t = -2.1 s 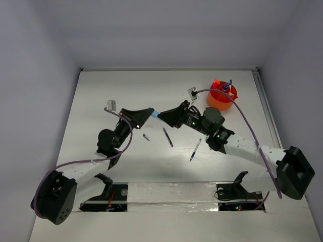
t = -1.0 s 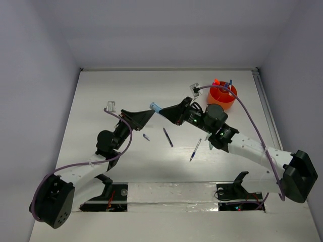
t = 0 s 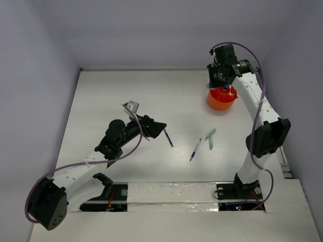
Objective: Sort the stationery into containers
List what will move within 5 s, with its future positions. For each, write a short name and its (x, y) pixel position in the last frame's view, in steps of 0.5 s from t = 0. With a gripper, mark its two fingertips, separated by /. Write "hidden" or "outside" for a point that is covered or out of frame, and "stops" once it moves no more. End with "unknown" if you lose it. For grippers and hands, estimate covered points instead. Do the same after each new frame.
light blue highlighter: (211, 86) (214, 89) (218, 91) (218, 93) (213, 96) stops
green highlighter: (210, 134) (210, 134) (210, 134) (210, 134) (210, 134) (210, 134) (210, 134) (211, 135) (211, 127) (186, 123) (175, 127)
translucent green highlighter cap: (211, 143) (211, 143) (211, 143) (211, 143) (211, 143) (211, 143) (211, 142) (210, 141) (212, 135) (189, 131) (179, 135)
robot's left gripper: (154, 119)/(166, 124) (154, 119)/(166, 124) (154, 119)/(166, 124) (155, 120)/(167, 125) (155, 120)/(167, 125) (155, 120)/(167, 125) (155, 120)/(167, 125) (155, 120)/(167, 125) (155, 119)/(167, 124) (156, 120)/(166, 121) (161, 116)/(167, 117)
robot's right gripper: (212, 86)/(214, 86) (218, 92)/(219, 91) (218, 91)/(220, 91) (217, 89)/(221, 88) (212, 89)/(222, 87) (205, 133)/(219, 135) (205, 143)/(214, 146) (207, 143)/(212, 145) (210, 142)/(212, 143) (185, 131)/(186, 131) (180, 145)/(180, 144)

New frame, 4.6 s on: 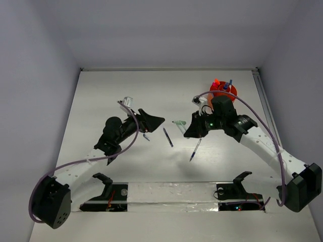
green highlighter: (180, 123) (174, 129) (169, 119) (169, 117) (169, 119) (170, 121) (170, 120) (170, 120) (170, 122) (171, 123) (171, 125)
translucent green highlighter cap: (183, 130) (178, 136) (173, 128) (173, 125) (173, 127) (173, 129) (173, 129) (173, 128) (173, 129) (174, 130) (174, 132)
robot's left gripper: (155, 118)/(164, 119) (162, 117)/(167, 117) (158, 118)/(164, 123) (161, 117)/(171, 125) (164, 117)/(172, 125) (168, 122)/(171, 125) (172, 126)/(175, 129) (173, 127)/(174, 129) (170, 124)/(177, 131) (172, 125)/(176, 130) (174, 127)/(175, 128)
robot's right gripper: (184, 135)/(184, 134) (180, 147)/(180, 146) (173, 131)/(173, 130) (173, 129)/(172, 130) (173, 131)/(172, 131) (174, 135)/(174, 135) (174, 134)/(173, 134) (173, 133)/(172, 134) (174, 134)/(174, 135) (175, 136)/(174, 137) (174, 139)/(173, 139)

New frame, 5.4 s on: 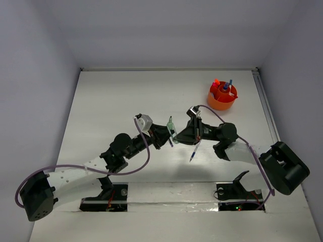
green highlighter: (170, 125) (164, 129) (167, 136) (168, 138) (176, 145) (180, 142) (181, 143) stops
translucent green highlighter cap: (173, 133) (168, 134) (163, 134) (165, 136) (173, 143) (177, 139) (178, 140) (180, 138) (182, 136) stops
robot's left gripper: (173, 128)/(174, 130) (168, 132)/(169, 134) (170, 139)/(171, 141) (171, 142)/(172, 144) (178, 150)/(179, 152) (182, 146)/(183, 148) (183, 147)/(183, 149) (183, 150)/(184, 152) stops
robot's right gripper: (173, 139)/(173, 140) (169, 133)/(167, 135) (169, 119)/(167, 121) (179, 115)/(182, 116) (175, 129)/(176, 134) (173, 130)/(171, 140) (173, 130)/(171, 140) (174, 128)/(171, 136) (179, 132)/(175, 133) (177, 130)/(176, 130) (178, 128)/(178, 128)

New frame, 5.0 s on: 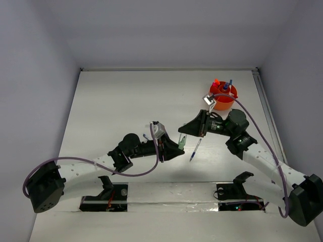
green highlighter: (182, 144) (183, 144) (184, 145) (184, 144) (184, 144) (185, 143) (184, 144) (183, 143) (184, 143) (182, 141) (180, 138)
robot's right gripper: (178, 128)/(178, 128) (179, 127)/(179, 126) (179, 127)/(179, 127) (181, 127)/(182, 127) (182, 127)/(182, 127) (180, 130)/(181, 128) (178, 133)/(179, 132) (178, 134)/(178, 133) (175, 134)/(176, 132) stops

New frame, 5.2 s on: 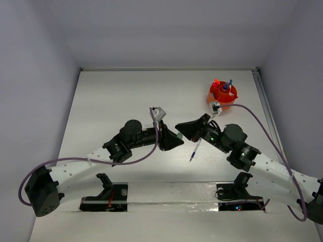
green highlighter: (180, 136) (193, 118) (206, 101) (213, 95) hidden hidden hidden (212, 91) stops
translucent green highlighter cap: (182, 131) (195, 113) (205, 99) hidden hidden hidden hidden (212, 89) stops
robot's left gripper: (181, 138)/(183, 140) (170, 130)/(180, 140) (164, 132)/(176, 142) (162, 131)/(174, 141) (161, 131)/(173, 141) (161, 131)/(173, 141) (160, 130)/(173, 140) (157, 128)/(170, 137) (152, 126)/(167, 134) stops
robot's right gripper: (174, 126)/(176, 126) (184, 105)/(186, 105) (209, 88)/(212, 88) (214, 77)/(216, 77) (212, 79)/(214, 79) (212, 78)/(216, 77) (211, 78)/(219, 77) (202, 107)/(202, 107) (188, 140)/(199, 140) (193, 144)/(200, 144) (190, 146)/(191, 146)

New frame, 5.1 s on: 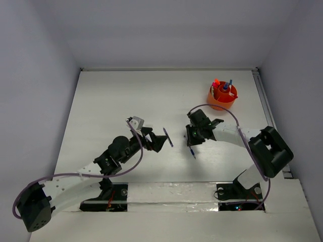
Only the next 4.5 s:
clear pen with blue grip: (190, 147) (190, 147) (192, 144) (195, 141) hidden (205, 132) (205, 132) (204, 136) stops
robot's right gripper: (188, 145)/(190, 144) (180, 144)/(188, 142) (178, 158)/(191, 158) (183, 149)/(199, 152) (189, 142)/(202, 143) (187, 124)/(199, 123) (185, 128)/(193, 126) (187, 123)/(200, 122) (195, 137)/(209, 142) (199, 127)/(211, 132)

